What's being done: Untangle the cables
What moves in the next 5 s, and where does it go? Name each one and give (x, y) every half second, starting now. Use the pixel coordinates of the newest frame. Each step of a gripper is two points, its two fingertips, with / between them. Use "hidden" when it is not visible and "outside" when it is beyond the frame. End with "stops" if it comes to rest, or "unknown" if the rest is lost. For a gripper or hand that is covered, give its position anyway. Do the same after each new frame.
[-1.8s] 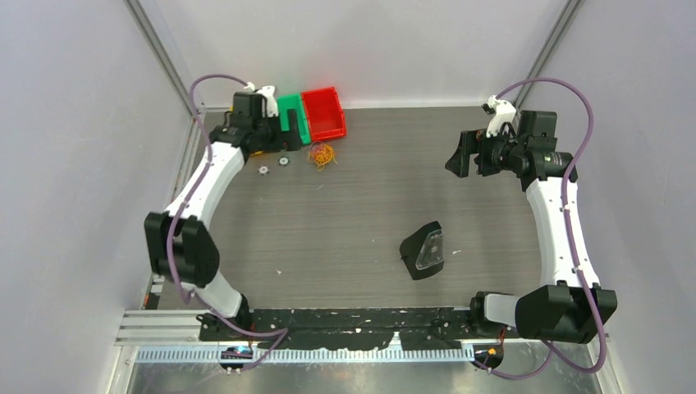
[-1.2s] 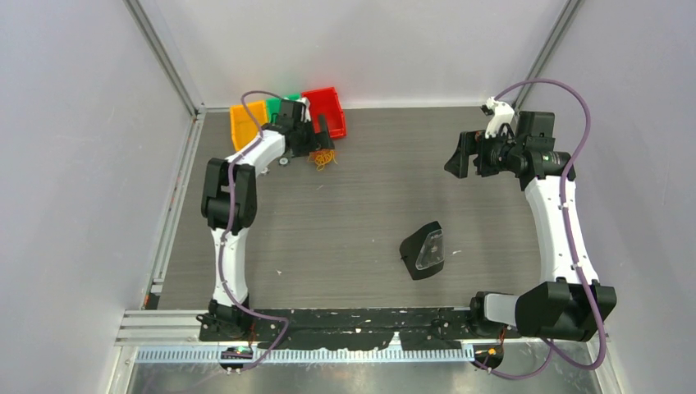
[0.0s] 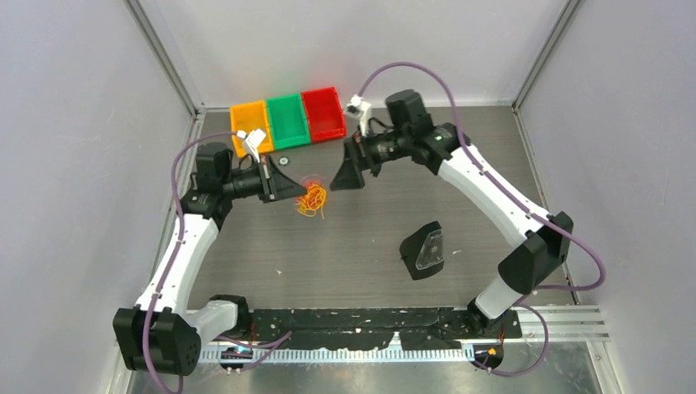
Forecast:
yellow cable: (312, 201) (313, 201) (317, 187) (382, 143) (363, 160) (340, 182) (343, 187) (341, 180) (330, 174) (334, 173) (337, 201)
thin pink cable: (311, 187) (311, 186) (292, 177) (251, 201) (267, 218) (286, 231) stops
orange cable: (313, 195) (313, 194) (295, 176) (252, 201) (268, 218) (286, 232) stops
short yellow cable: (313, 199) (314, 198) (299, 178) (256, 204) (270, 221) (288, 235) stops
robot's left gripper: (305, 189)/(306, 189) (308, 186)/(308, 186) (288, 183)/(288, 182) (240, 199)/(241, 198) (263, 208)/(268, 206) (290, 184)/(310, 204) (326, 206)/(326, 207) (303, 208)/(304, 209) (275, 179)/(277, 180) (313, 176)/(314, 177) (334, 175)/(343, 187)
robot's right gripper: (332, 186)/(343, 171) (317, 195)/(325, 187) (337, 179)/(338, 178) (399, 141)/(400, 140) (374, 156)/(375, 155) (356, 170)/(357, 170) (359, 168)/(360, 168) (388, 154)/(389, 153) (405, 147)/(406, 146) (365, 160)/(365, 159) (342, 172)/(342, 171)

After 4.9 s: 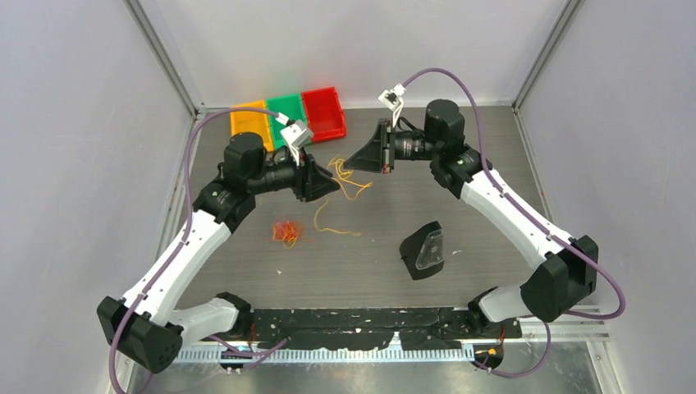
yellow cable: (341, 190) (335, 215) (340, 229) (339, 243) (339, 243) (339, 241) stops
robot's left gripper: (334, 176)/(340, 184) (336, 175)/(347, 191) (331, 180)/(332, 181) (311, 171)/(329, 197) (341, 240)/(334, 274) (346, 223)/(341, 255) (341, 188)/(344, 218) (325, 195)/(338, 217) (327, 215)/(343, 230) (328, 230)/(348, 248) (312, 221)/(335, 238)
robot's right gripper: (344, 165)/(345, 164) (339, 176)/(339, 176) (340, 174)/(340, 172) (358, 165)/(364, 161) (390, 179)/(407, 172) (389, 179)/(405, 173) (387, 178)/(403, 173) (388, 180)/(403, 174) (388, 181)/(404, 175) (388, 183)/(404, 177) (355, 209)/(370, 197)

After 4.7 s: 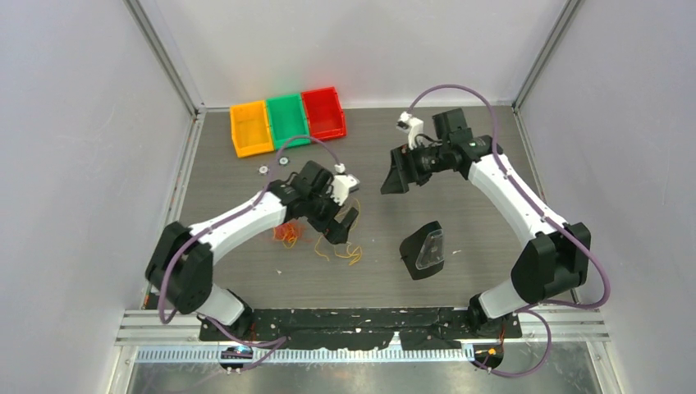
yellow cable: (339, 236) (340, 237) (341, 237) (341, 235) (342, 242) (348, 242) (353, 238) (356, 234) (353, 222) (337, 200) (284, 156)
robot's left gripper: (325, 220)/(346, 240) (316, 209)/(339, 224) (320, 205)/(341, 211) (337, 217)/(338, 217) (354, 244)/(355, 244) (341, 250)/(351, 277) (350, 239)/(356, 271) (359, 224)/(360, 251) (350, 225)/(350, 227) (334, 189)/(335, 190) (300, 143)/(301, 143)
robot's right gripper: (381, 191)/(396, 182) (352, 218)/(366, 210) (351, 207)/(358, 204) (360, 205)/(361, 205) (357, 211)/(357, 211) (361, 208)/(361, 208) (360, 209)/(361, 208) (359, 210)/(360, 210) (362, 210)/(363, 209) (357, 193)/(357, 193) (356, 176)/(369, 174)

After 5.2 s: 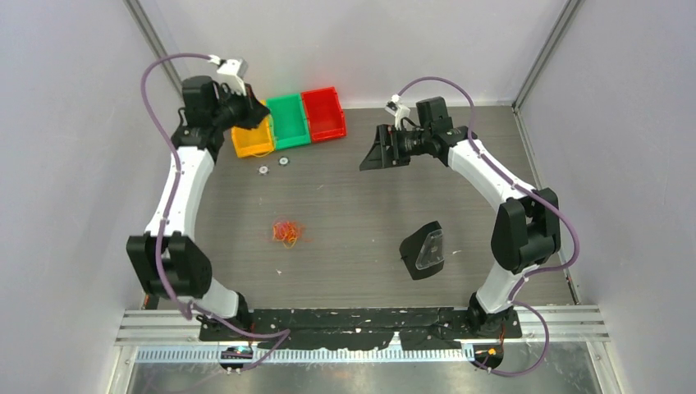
thin pink cable: (286, 231) (286, 231) (286, 231) (286, 231) (286, 231) (298, 220) (321, 197) (325, 199) (328, 203) (328, 205) (331, 197)
orange cable: (286, 232) (286, 232) (286, 232) (286, 232) (286, 232) (299, 221) (324, 200) (329, 200) (333, 204) (334, 205) (346, 190)
short yellow cable: (288, 235) (288, 235) (288, 235) (288, 235) (288, 235) (301, 225) (326, 203) (333, 205) (337, 209) (337, 210) (349, 195)
robot's left gripper: (267, 110)/(269, 110) (247, 83)/(248, 83) (250, 107)/(251, 107) (236, 108)/(260, 109) (255, 200)/(277, 207) (287, 234)/(288, 234) (319, 206)/(320, 207) (312, 209)/(319, 213) (306, 198)/(316, 212) (308, 210)/(318, 238) (313, 230)/(314, 232)
robot's right gripper: (360, 168)/(375, 167) (361, 170)/(377, 169) (362, 170)/(378, 169) (363, 174)/(379, 173) (363, 192)/(379, 182) (353, 216)/(369, 205) (326, 218)/(340, 209) (335, 210)/(336, 208) (338, 213)/(339, 212) (335, 218)/(336, 218) (348, 194)/(349, 193)

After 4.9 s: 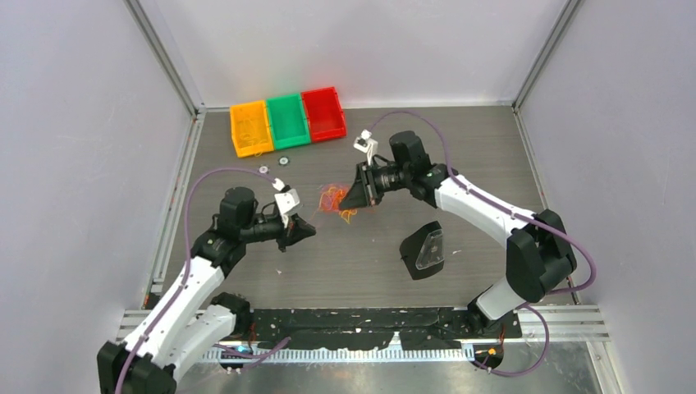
thin pink cable: (328, 200) (342, 180) (335, 177) (330, 165) (312, 146) (272, 120) (248, 114) (214, 118) (245, 90) (230, 58) (254, 91)
orange cable: (337, 199) (389, 147) (415, 154) (425, 156) (432, 158) (433, 162) (436, 168) (430, 168) (417, 155) (412, 155) (410, 142)
short yellow cable: (340, 205) (391, 151) (420, 158) (429, 160) (433, 161) (432, 165) (438, 171) (431, 170) (418, 158) (412, 158) (410, 145)
robot's left gripper: (315, 230)/(316, 231) (306, 223)/(306, 224) (289, 193)/(290, 194) (271, 167)/(272, 168) (260, 145)/(261, 146) (236, 107)/(237, 109) (219, 85)/(220, 86) (207, 67)/(209, 68) (204, 37)/(205, 38) (216, 14)/(217, 14) (211, 3)/(212, 4)
robot's right gripper: (341, 206)/(342, 205) (394, 153)/(397, 152) (422, 160)/(425, 160) (438, 161)/(441, 161) (432, 164)/(442, 161) (439, 168)/(445, 167) (444, 172)/(450, 170) (435, 173)/(438, 172) (424, 159)/(426, 159) (417, 160)/(419, 160) (416, 145)/(418, 145)

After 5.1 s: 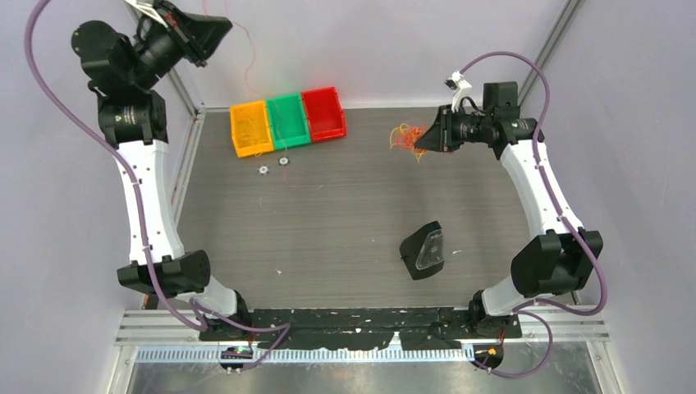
thin pink cable: (261, 100) (264, 82) (273, 82) (288, 104) (289, 114) (289, 122) stops
orange cable: (410, 138) (412, 150) (413, 155) (413, 155) (412, 155) (411, 156) (398, 158) (362, 165) (347, 178) (350, 175) (358, 165)
short yellow cable: (409, 141) (412, 153) (414, 157) (414, 157) (413, 158) (411, 158) (398, 160) (362, 166) (346, 179) (342, 181) (336, 180)
robot's left gripper: (228, 19)/(230, 19) (245, 42)/(246, 42) (261, 22)/(262, 23) (292, 76)/(293, 77) (282, 111)/(283, 111) (286, 117)/(294, 120) (264, 96)/(288, 105) (321, 161)/(328, 184) (336, 172)/(342, 186) (328, 178)/(328, 179) (310, 183)/(314, 188)
robot's right gripper: (416, 145)/(417, 144) (419, 158)/(421, 157) (419, 159)/(421, 157) (421, 159)/(423, 158) (420, 159)/(422, 158) (419, 159)/(421, 158) (412, 157)/(414, 156) (363, 169)/(364, 167) (353, 184)/(354, 182) (364, 174)/(364, 172) (375, 167)/(376, 166)

